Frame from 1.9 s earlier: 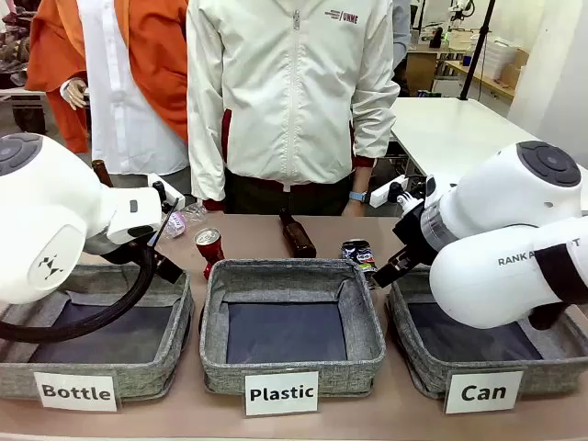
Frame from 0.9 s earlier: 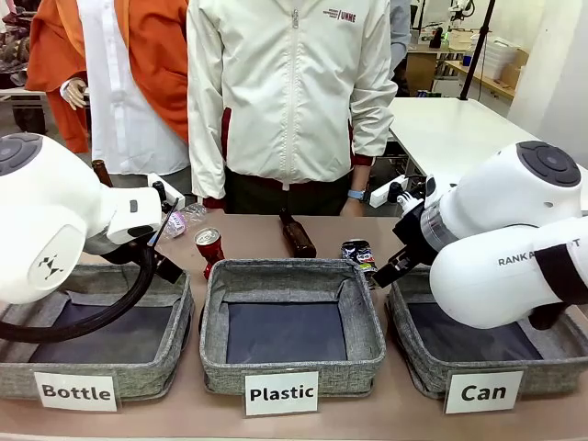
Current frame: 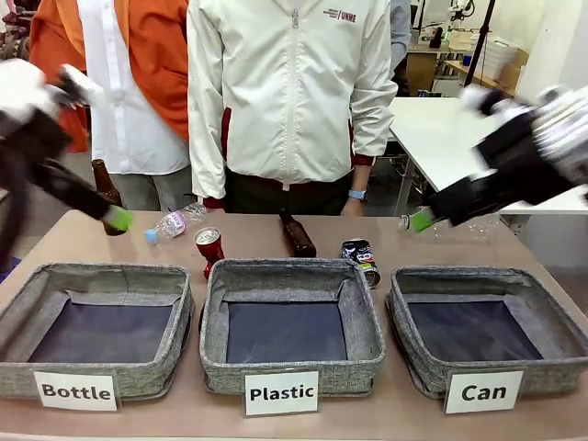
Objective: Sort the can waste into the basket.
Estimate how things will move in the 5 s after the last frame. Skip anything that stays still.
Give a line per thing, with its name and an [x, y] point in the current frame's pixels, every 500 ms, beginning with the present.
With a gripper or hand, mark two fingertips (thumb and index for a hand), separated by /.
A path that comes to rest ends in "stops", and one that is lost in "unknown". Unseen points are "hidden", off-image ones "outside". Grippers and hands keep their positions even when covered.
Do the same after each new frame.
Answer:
large clear plastic bottle: [450, 224] [450, 224] [450, 224] [450, 224] [450, 224] [444, 222] [395, 202] [333, 202] [312, 263] [292, 329] [293, 345]
hand on the left: [223, 222]/[216, 233] [223, 222]/[216, 233] [223, 222]/[216, 233] [224, 223]/[217, 234] [225, 222]/[218, 233] [226, 219]/[219, 231] [227, 217]/[220, 230] [228, 214]/[222, 227] [230, 209]/[225, 223] [237, 212]/[232, 225] [256, 215]/[250, 228]
hand on the right: [341, 219]/[346, 232] [343, 218]/[349, 230] [351, 212]/[354, 222] [392, 192]/[397, 200] [419, 191]/[441, 211] [417, 205]/[447, 230] [385, 184]/[387, 215] [342, 187]/[305, 215] [327, 237]/[289, 260] [342, 220]/[293, 240] [354, 187]/[334, 191]
robot's left gripper: [127, 226]/[100, 203] outside outside outside outside outside [92, 236]/[101, 207] [107, 239]/[116, 206] [149, 226]/[155, 193] [8, 233]/[39, 192] outside
robot's right gripper: [448, 222]/[413, 224] outside outside outside outside stops

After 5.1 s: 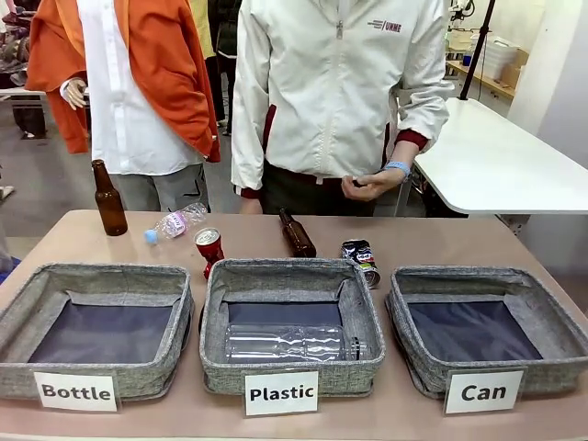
brown glass bottle: [108, 200] [108, 200] [108, 200] [108, 200] [108, 200] [108, 200] [107, 198] [150, 173] [188, 168] [162, 228] [120, 304]
hand on the left: [261, 216]/[254, 229] [251, 214]/[244, 227] [223, 216]/[218, 229] [226, 219]/[220, 231] [198, 209]/[185, 214] [129, 190]/[112, 186] [115, 210]/[96, 214] [149, 178]/[142, 192] [168, 165]/[182, 197] [164, 216]/[150, 245] [154, 283]/[99, 305]
hand on the right: [356, 180]/[345, 181] [361, 217]/[367, 229] [333, 216]/[338, 228] [343, 219]/[348, 232] [344, 219]/[349, 232] [345, 217]/[351, 230] [350, 217]/[356, 230] [348, 218]/[354, 231] [347, 218]/[352, 231] [350, 217]/[356, 230] [355, 215]/[361, 228]
robot's left gripper: outside/[4, 195] [96, 233]/[111, 198] [150, 244]/[170, 213] [167, 236]/[185, 209] [169, 246]/[188, 220] [149, 242]/[173, 215] outside/[23, 197] outside [1, 201]/[15, 167] outside/[15, 167] outside

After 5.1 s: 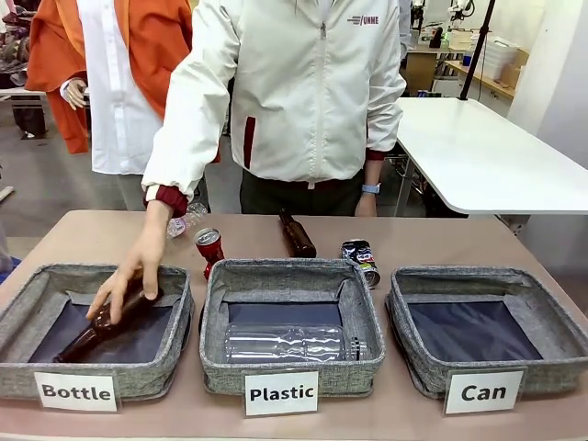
hand on the left: [152, 297]/[89, 317] [164, 279]/[104, 296] [169, 201]/[158, 212] [246, 209]/[239, 214] [224, 216]/[219, 228] [231, 219]/[224, 231] [233, 220]/[227, 232] [236, 220]/[230, 232] [244, 217]/[238, 229] [258, 215]/[250, 227] [251, 215]/[244, 227]
hand on the right: [356, 215]/[362, 228] [355, 215]/[361, 228] [346, 218]/[352, 231] [333, 217]/[338, 230] [334, 215]/[339, 228] [336, 214]/[342, 227] [341, 214]/[346, 226] [346, 214]/[352, 226] [353, 215]/[359, 227] [347, 211]/[352, 221] [315, 193]/[315, 208]
robot's left gripper: outside outside outside [82, 209]/[95, 179] [147, 231]/[164, 204] [161, 247]/[187, 224] [174, 249]/[202, 229] [191, 260]/[219, 240] [197, 267]/[227, 247] [210, 268]/[225, 259] [219, 266]/[222, 264]

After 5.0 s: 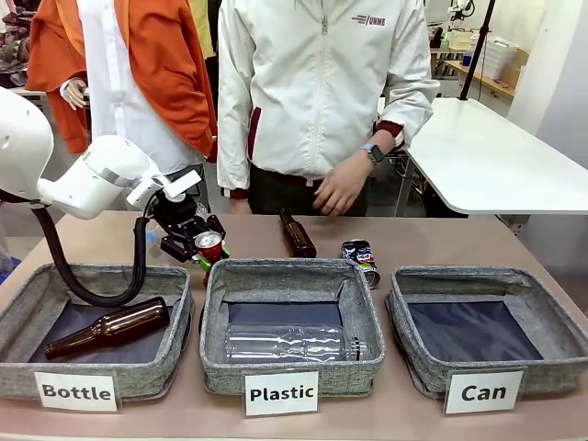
brown glass bottle: [298, 236] [297, 236] [297, 220] [304, 191] [307, 183] [280, 190] [189, 240] [136, 326] [121, 349] stops
crushed red can: [212, 259] [209, 254] [137, 229] [44, 224] [37, 230] [45, 203] [20, 190] hidden hidden hidden [105, 213]
hand on the left: [251, 215]/[244, 227] [247, 213]/[242, 226] [249, 212]/[243, 225] [263, 203]/[259, 216] [289, 183]/[285, 205] [289, 176]/[277, 217] [207, 221]/[165, 247] [172, 293]/[125, 315] [174, 288]/[132, 313] [226, 226]/[211, 240] [245, 210]/[239, 220]
hand on the right: [315, 193]/[315, 208] [279, 227]/[283, 245] [285, 214]/[285, 233] [305, 185]/[295, 205] [319, 180]/[295, 195] [321, 185]/[298, 199] [356, 213]/[362, 223] [361, 210]/[365, 218] [359, 210]/[363, 221] [346, 214]/[352, 227] [334, 214]/[340, 227]
robot's left gripper: [219, 266]/[222, 264] [216, 267]/[226, 261] [157, 225]/[167, 219] [31, 242]/[46, 232] [40, 248]/[55, 238] [64, 213]/[78, 203] [16, 200]/[30, 192] outside outside outside [111, 220]/[116, 210]

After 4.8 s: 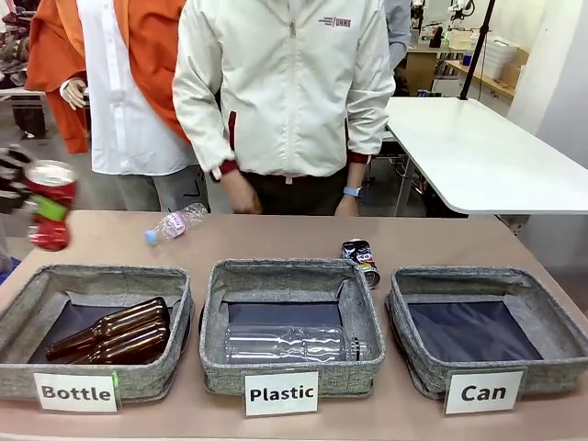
crushed red can: [51, 205] [187, 225] [193, 223] [303, 221] [439, 239] [478, 268] [472, 298] [466, 327] [465, 333] stops
small plastic bottle with blue cap: [176, 223] [176, 223] [176, 223] [176, 223] [176, 223] [176, 223] [176, 223] [176, 223] [178, 225] [201, 217] [270, 188]
hand on the left: [258, 208]/[253, 217] [225, 213]/[218, 225] [226, 213]/[218, 224] [224, 214]/[218, 226] [228, 216]/[222, 228] [222, 215]/[208, 225] [207, 214]/[178, 221] [191, 213]/[149, 216] [186, 234]/[147, 230] [205, 221]/[177, 226] [257, 183]/[262, 211]
hand on the right: [335, 216]/[341, 229] [333, 211]/[338, 224] [337, 212]/[342, 224] [341, 212]/[347, 224] [344, 213]/[350, 225] [347, 214]/[353, 226] [352, 215]/[358, 227] stops
robot's left gripper: [50, 213]/[58, 203] [191, 234]/[194, 223] [203, 233]/[206, 222] [299, 231]/[301, 219] [465, 244]/[466, 232] [495, 282]/[497, 271] [493, 292]/[502, 258] [494, 288]/[503, 251] [462, 282]/[472, 246] [307, 225]/[305, 211] [51, 206]/[79, 237]
robot's right gripper: outside outside outside outside outside outside outside outside outside outside [499, 262]/[501, 220]

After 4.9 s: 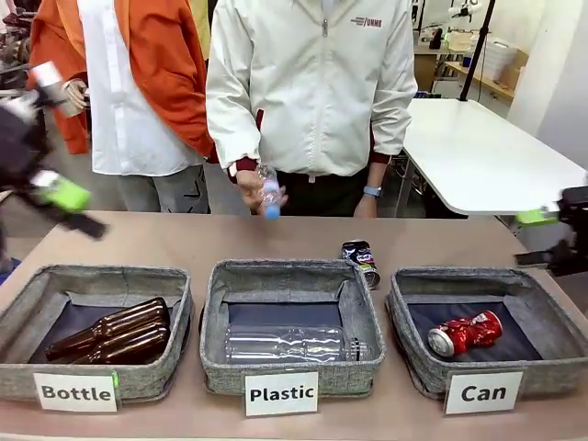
small plastic bottle with blue cap: [268, 189] [277, 183] [286, 212] [299, 283] [303, 311] stops
hand on the left: [255, 184]/[260, 211] [263, 178]/[271, 210] [264, 186]/[261, 231] [261, 200]/[246, 259] [273, 201]/[263, 239] [285, 204]/[278, 214] [215, 219]/[209, 231] [239, 219]/[231, 232] [222, 224]/[215, 235] [222, 226]/[214, 237] [229, 225]/[221, 236]
hand on the right: [354, 216]/[359, 229] [354, 215]/[359, 228] [355, 215]/[361, 227] [357, 214]/[363, 227] [352, 215]/[357, 228] [345, 216]/[350, 229] [338, 215]/[344, 228] [340, 215]/[345, 228] [341, 215]/[346, 228] [341, 210]/[346, 223] outside
robot's left gripper: [93, 208]/[115, 231] outside/[15, 258] outside/[26, 254] stops
robot's right gripper: [519, 261]/[522, 220] [476, 232]/[484, 183] [472, 247]/[476, 200] [473, 248]/[476, 201] [469, 250]/[467, 205] [413, 229]/[375, 204] [406, 241]/[365, 230] [399, 236]/[359, 226] [385, 245]/[347, 238] [380, 256]/[344, 256] [377, 260]/[342, 262]

